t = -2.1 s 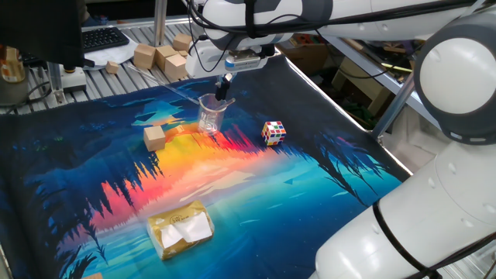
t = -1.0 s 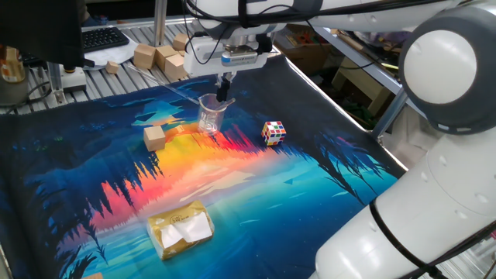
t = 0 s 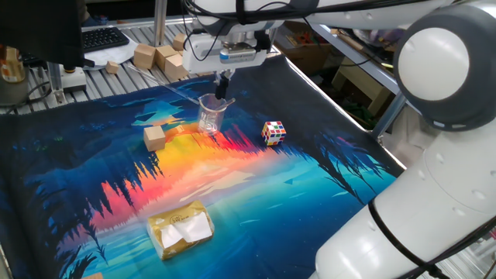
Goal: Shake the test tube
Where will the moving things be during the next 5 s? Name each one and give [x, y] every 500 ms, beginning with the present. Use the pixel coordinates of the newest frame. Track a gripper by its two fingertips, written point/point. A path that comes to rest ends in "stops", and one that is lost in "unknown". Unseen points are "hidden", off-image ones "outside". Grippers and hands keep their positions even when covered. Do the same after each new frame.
gripper: [220, 99]/[220, 99] [218, 92]/[218, 92] [221, 88]/[221, 88] [225, 85]/[225, 85] [227, 83]/[227, 83] stops

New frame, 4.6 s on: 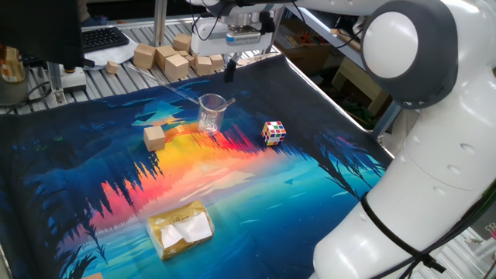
gripper: [228, 82]/[228, 82] [228, 82]/[228, 82] [227, 82]/[227, 82] [227, 82]/[227, 82] [227, 82]/[227, 82] [227, 82]/[227, 82] [227, 82]/[227, 82] [237, 81]/[212, 88] [234, 87]/[208, 93] [234, 89]/[209, 96] [235, 95]/[210, 102]

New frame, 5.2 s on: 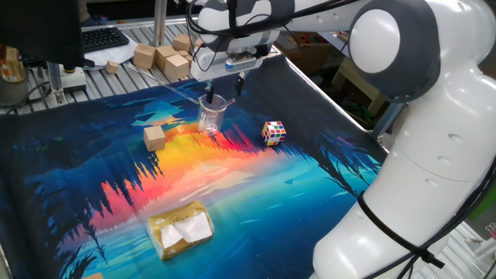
gripper: [235, 96]/[211, 103] [233, 98]/[209, 105] [232, 98]/[208, 105] [232, 98]/[209, 105] [232, 98]/[209, 105] [232, 98]/[209, 105] [221, 101]/[221, 101] stops

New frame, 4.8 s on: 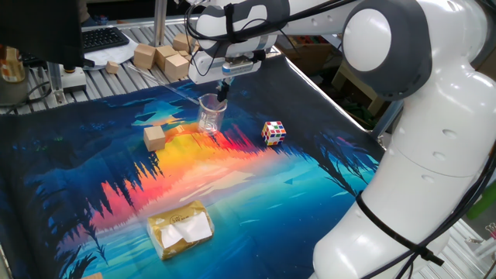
gripper: [221, 101]/[221, 101] [221, 101]/[221, 101] [221, 101]/[221, 101] [220, 101]/[220, 101] [220, 102]/[220, 102] [220, 102]/[220, 102] [220, 102]/[220, 102] [231, 101]/[206, 107] stops

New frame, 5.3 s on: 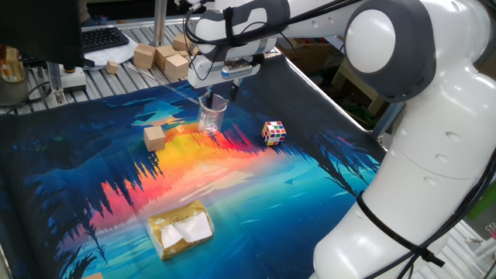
glass test tube: [215, 112] [215, 112] [212, 112] [212, 110] [212, 100] [214, 97] [217, 95] [220, 89] [222, 85] stops
gripper: [232, 101]/[207, 109] [232, 101]/[207, 109] [232, 101]/[207, 109] [221, 104]/[219, 104] [221, 94]/[220, 94] [222, 90]/[221, 90] [226, 86]/[225, 87] [228, 81]/[226, 82] [230, 77]/[228, 77] [229, 74]/[227, 75] [226, 74]/[225, 75]

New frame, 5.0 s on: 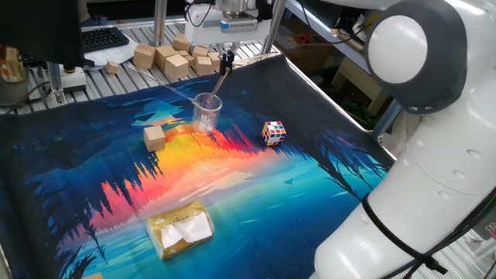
gripper: [226, 74]/[225, 75] [233, 68]/[231, 68] [225, 68]/[223, 68] [227, 70]/[225, 71] [219, 68]/[217, 68] [228, 72]/[227, 72] [219, 71]/[218, 71] [217, 71]/[215, 71] [231, 78]/[229, 79] [226, 74]/[224, 74] [225, 75]/[223, 75]

